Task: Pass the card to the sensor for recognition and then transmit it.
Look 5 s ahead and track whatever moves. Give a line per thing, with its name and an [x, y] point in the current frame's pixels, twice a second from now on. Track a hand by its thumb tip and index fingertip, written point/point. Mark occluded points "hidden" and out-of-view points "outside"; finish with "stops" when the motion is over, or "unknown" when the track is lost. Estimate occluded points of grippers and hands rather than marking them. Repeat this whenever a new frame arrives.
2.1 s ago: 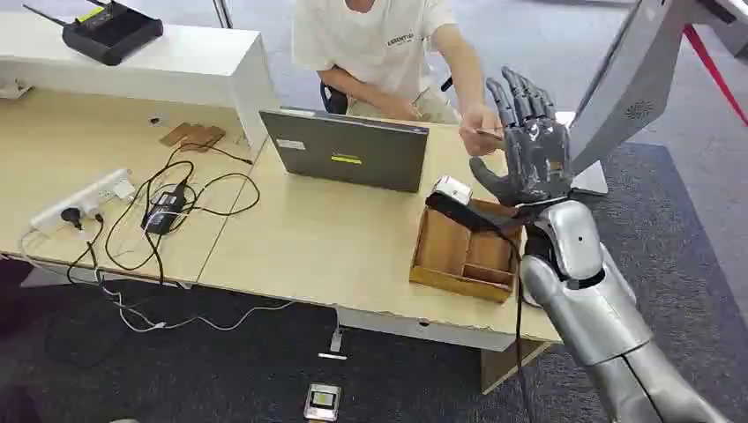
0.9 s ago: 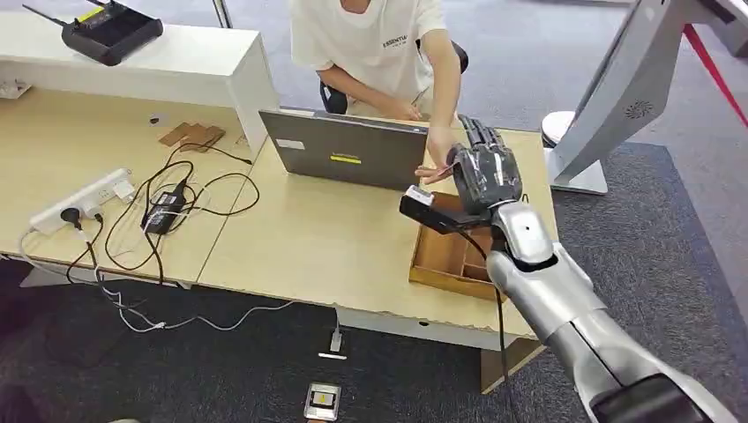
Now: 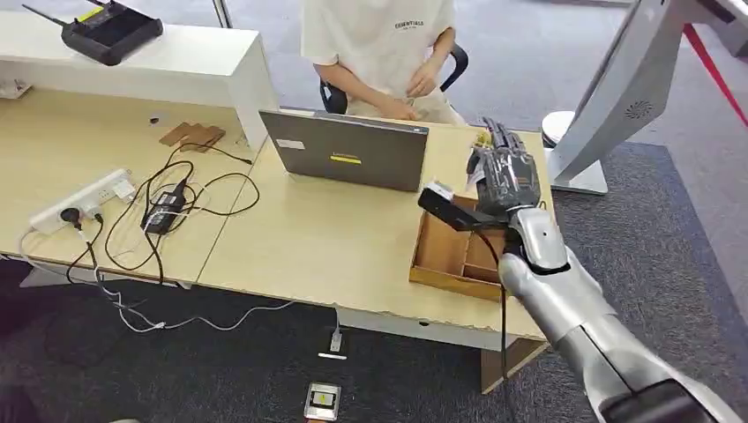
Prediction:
white ID card: [478, 176] [526, 184] [541, 213] [545, 241] [547, 262] [545, 275] [552, 272] [563, 262] [590, 195] [521, 140] [487, 138]
robot hand: [479, 185]/[471, 167] [527, 195]/[516, 180] [541, 222]/[531, 208] [547, 250]/[536, 236] [551, 270]/[540, 257] [547, 283]/[536, 273] [553, 280]/[542, 267] [565, 270]/[554, 254] [587, 209]/[575, 192] [522, 154]/[511, 138] [489, 164]/[493, 118]
human hand on the left: [416, 112]/[413, 119] [386, 106]/[384, 116] [379, 115]/[380, 124] stops
human hand on the right: [411, 85]/[409, 95] [425, 99]/[424, 109] [423, 101]/[423, 110] [421, 97]/[421, 107] [423, 98]/[421, 107] [425, 98]/[423, 107] [433, 90]/[432, 100] [449, 76]/[449, 86] [512, 148]/[491, 157] [514, 123]/[507, 140] [482, 127]/[486, 138]

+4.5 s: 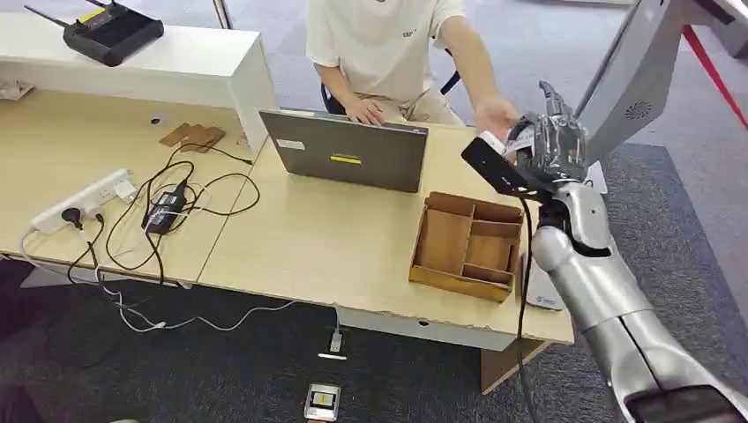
white ID card: [521, 140] [487, 138] [458, 133] [453, 128] [449, 138] stops
robot hand: [522, 154]/[511, 138] [489, 164]/[493, 118] [469, 171]/[486, 99] [495, 181]/[512, 104] [490, 230]/[506, 173] [489, 247]/[504, 193] [478, 255]/[487, 197] [460, 263]/[462, 202] [455, 272]/[459, 209] [459, 282]/[469, 217] [468, 288]/[485, 224]
human hand on the right: [514, 123]/[507, 140] [482, 127]/[486, 138] [454, 128]/[468, 135] [446, 123]/[458, 128] stops

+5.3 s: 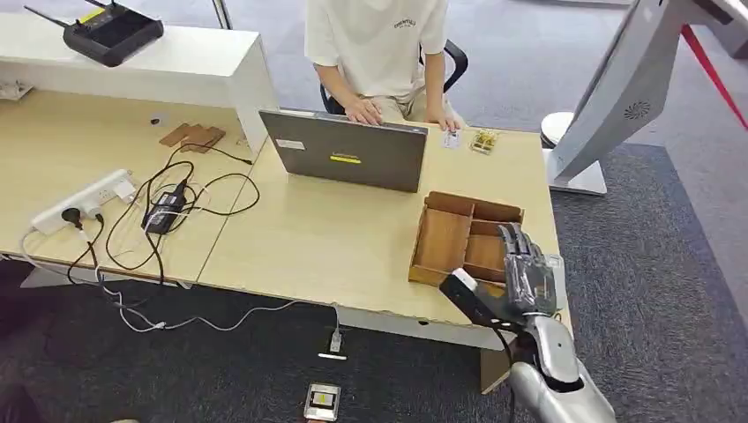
brown card: hidden hidden hidden hidden hidden hidden hidden hidden [500, 257] [493, 255] [488, 237]
robot hand: [480, 289]/[501, 227] [483, 292]/[500, 231] [472, 293]/[488, 234] [466, 293]/[481, 236] [469, 291]/[483, 234] [475, 289]/[490, 235] [480, 285]/[491, 238] [484, 281]/[490, 241] [490, 271]/[485, 254] [490, 270]/[486, 259] [499, 252]/[494, 238]
human hand on the right: [444, 127]/[453, 131] [444, 127]/[453, 131] [444, 127]/[453, 131] [444, 127]/[453, 131] [444, 127]/[453, 131] [444, 127]/[453, 131] [444, 127]/[453, 131] [444, 127]/[453, 131] [444, 126]/[454, 129] [443, 117]/[454, 120] [463, 120]/[472, 133]

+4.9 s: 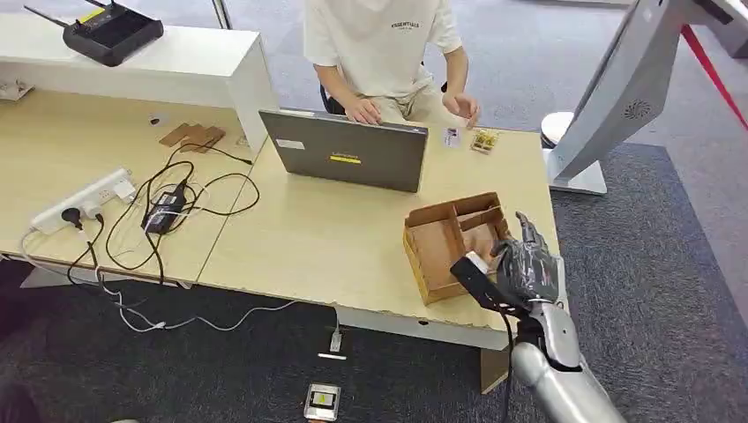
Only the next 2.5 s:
brown card: [483, 248] [510, 193] [501, 144] [485, 139] [485, 144] [459, 162]
robot hand: [493, 264]/[491, 251] [520, 202]/[508, 185] [513, 154]/[501, 140] [493, 143]/[483, 129] [482, 165]/[497, 92] [464, 144]/[465, 74]
human hand on the right: [457, 113]/[470, 125] [486, 145]/[479, 167] [483, 139]/[497, 145] [477, 136]/[486, 144] [482, 134]/[489, 147] [455, 155]/[459, 173]

